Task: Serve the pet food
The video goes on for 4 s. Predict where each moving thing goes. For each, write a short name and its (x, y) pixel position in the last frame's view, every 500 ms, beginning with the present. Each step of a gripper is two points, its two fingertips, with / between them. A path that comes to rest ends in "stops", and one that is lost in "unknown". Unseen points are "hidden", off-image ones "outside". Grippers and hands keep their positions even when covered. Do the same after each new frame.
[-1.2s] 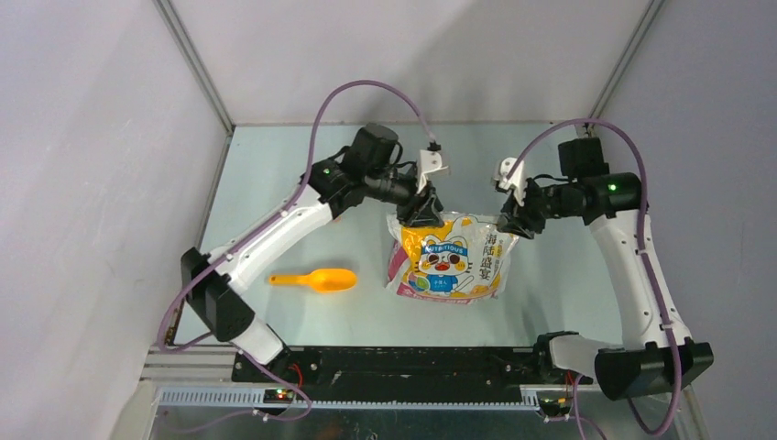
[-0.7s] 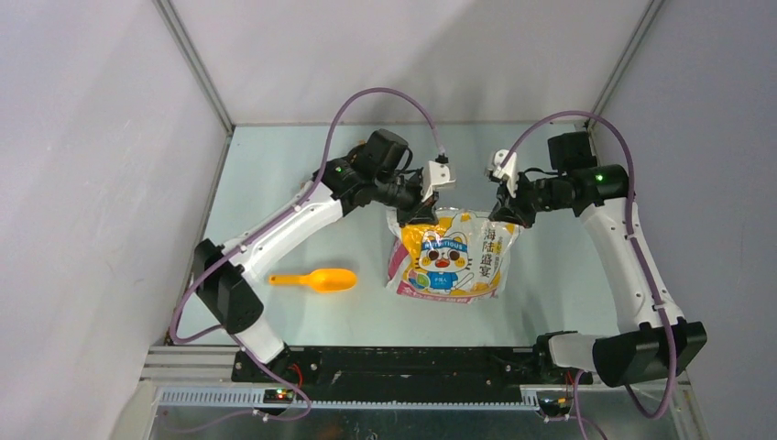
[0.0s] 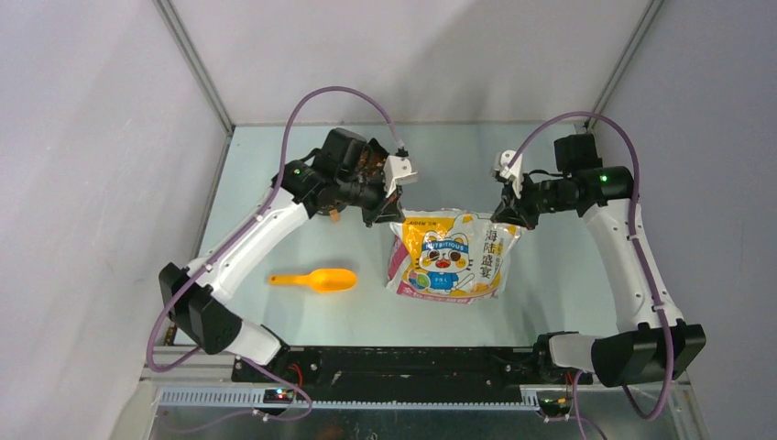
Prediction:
robot's left gripper: (403, 218)/(403, 218) (398, 210)/(401, 225) (441, 217)/(441, 225) (442, 217)/(442, 217) (442, 217)/(442, 217) (440, 217)/(440, 217) (436, 218)/(436, 218) (417, 200)/(419, 211) (285, 156)/(318, 182)
robot's right gripper: (493, 218)/(493, 218) (489, 223)/(491, 213) (461, 223)/(463, 212) (458, 218)/(459, 214) (449, 213)/(449, 213) (474, 216)/(474, 214) (526, 218)/(526, 218) (544, 225)/(550, 216) (562, 202)/(607, 192)

